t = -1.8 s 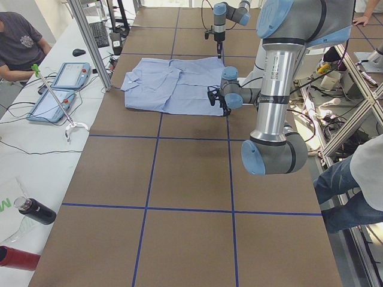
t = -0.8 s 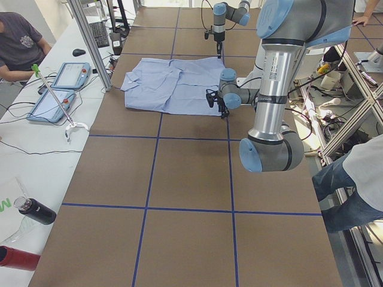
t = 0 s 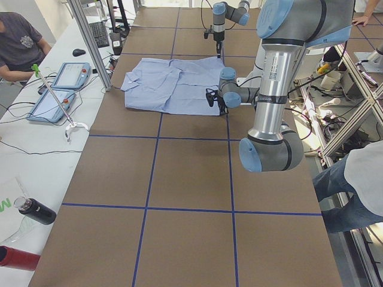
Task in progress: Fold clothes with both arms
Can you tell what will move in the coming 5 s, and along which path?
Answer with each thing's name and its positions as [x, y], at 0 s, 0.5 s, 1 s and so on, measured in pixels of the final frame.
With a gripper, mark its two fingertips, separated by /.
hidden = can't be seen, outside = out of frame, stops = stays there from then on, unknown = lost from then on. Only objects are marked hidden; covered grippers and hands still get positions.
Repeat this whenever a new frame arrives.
light blue shirt: [175, 86] [175, 84] [181, 84] [186, 84] [193, 85] [197, 86] [193, 88] [190, 91] [187, 91] [184, 91] [180, 91]
robot's left gripper: [221, 115]/[221, 115] [222, 109]/[222, 109] [225, 102]/[225, 102] [232, 98]/[232, 98] [244, 96]/[244, 96] [253, 93]/[252, 93] [245, 92]/[245, 92] [224, 92]/[224, 91] [212, 95]/[212, 95] [204, 95]/[204, 95] [190, 93]/[190, 93]
robot's right gripper: [219, 58]/[219, 58] [220, 56]/[220, 56] [224, 54]/[224, 54] [230, 51]/[230, 51] [234, 49]/[234, 49] [239, 47]/[239, 47] [230, 48]/[230, 48] [216, 51]/[216, 51] [206, 50]/[206, 50] [199, 49]/[199, 49] [185, 47]/[185, 47]

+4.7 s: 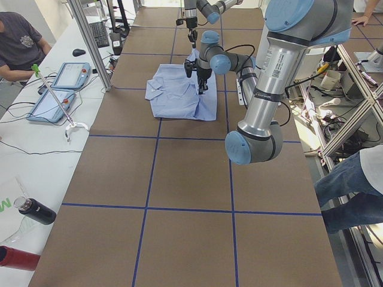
robot's left gripper: [200, 94]/[200, 94] [183, 95]/[183, 95] [168, 103]/[168, 103] [160, 109]/[160, 109] [158, 113]/[158, 113] [157, 110]/[157, 109] [156, 109]/[156, 109] [154, 112]/[154, 103] [159, 109]/[158, 97] stops
robot's right gripper: [194, 48]/[194, 48] [181, 48]/[181, 48] [171, 53]/[171, 53] [167, 55]/[168, 55] [164, 56]/[164, 56] [164, 56]/[164, 56] [164, 56]/[164, 56] [162, 57]/[166, 54] [174, 59]/[178, 55] [191, 60]/[194, 56] [199, 64]/[201, 59]

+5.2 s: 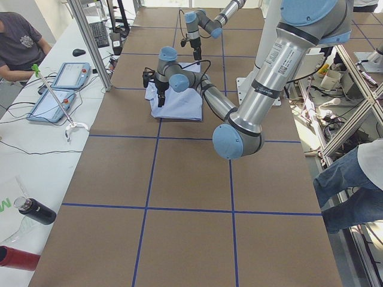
light blue shirt: [176, 91] [176, 91] [180, 89] [188, 84] [194, 80] [197, 79] [200, 79] stops
robot's left gripper: [160, 107]/[159, 95] [160, 107]/[159, 95] [160, 107]/[159, 94] [161, 103]/[160, 91] [163, 102]/[162, 89] [167, 100]/[166, 88] [189, 97]/[186, 86] [209, 101]/[204, 90] [210, 106]/[206, 96] [210, 110]/[206, 101] [211, 109]/[208, 102]
robot's right gripper: [199, 64]/[201, 60] [199, 65]/[200, 62] [199, 63]/[199, 63] [208, 59]/[208, 59] [227, 52]/[227, 52] [236, 51]/[236, 50] [215, 46]/[216, 43] [201, 36]/[203, 35] stops

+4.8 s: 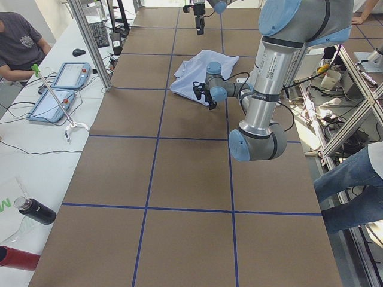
light blue shirt: [202, 77] [202, 77] [201, 76] [199, 77] [195, 81] [185, 83] [176, 85] stops
robot's left gripper: [211, 110]/[207, 102] [212, 108]/[209, 102] [212, 101]/[212, 101] [199, 100]/[199, 100] [170, 100]/[170, 100] [145, 97]/[145, 97] [137, 90]/[137, 90] [137, 90]/[137, 85] [141, 95]/[141, 83] [150, 99]/[150, 86] [160, 102]/[160, 88]
robot's right gripper: [200, 36]/[202, 35] [199, 35]/[202, 34] [199, 35]/[202, 34] [198, 35]/[201, 34] [197, 35]/[200, 34] [197, 34]/[200, 34] [196, 34]/[199, 34] [195, 35]/[198, 34] [193, 36]/[196, 35] [194, 46]/[196, 44] [192, 60]/[194, 56]

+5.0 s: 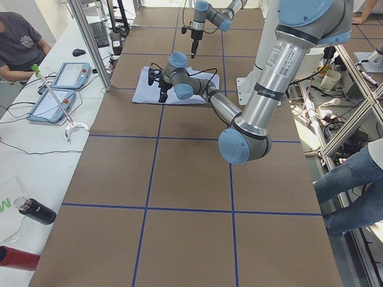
robot's left gripper: [160, 102]/[160, 88] [163, 101]/[163, 87] [163, 102]/[163, 88] [165, 102]/[165, 88] [169, 104]/[168, 90] [171, 105]/[171, 92] stops
robot's right gripper: [193, 59]/[194, 55] [191, 67]/[193, 62] [193, 71]/[195, 66] [194, 73]/[196, 69] [193, 73]/[194, 68] [192, 73]/[193, 69] [191, 74]/[192, 70] [191, 74]/[191, 71] [191, 72]/[191, 72] [189, 70]/[189, 69] [192, 66]/[192, 66]

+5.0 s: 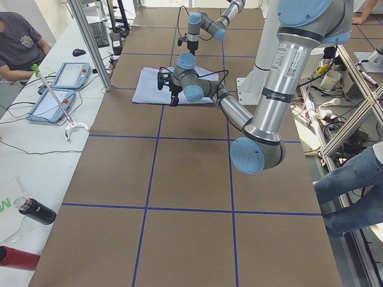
robot's left gripper: [172, 106]/[171, 92] [172, 105]/[171, 91] [181, 101]/[180, 88] [198, 99]/[196, 86] [207, 103]/[205, 92] [211, 105]/[209, 96] [212, 105]/[211, 97] [212, 105]/[211, 98] [215, 105]/[214, 99] [215, 103]/[215, 99] [217, 99]/[217, 99]
robot's right gripper: [191, 66]/[191, 66] [194, 67]/[194, 67] [192, 67]/[192, 63] [189, 61]/[190, 57] [189, 59]/[191, 56] [189, 58]/[191, 55] [189, 58]/[191, 55] [188, 57]/[190, 54] [188, 57]/[190, 53] [187, 57]/[190, 53] [191, 61]/[195, 58]

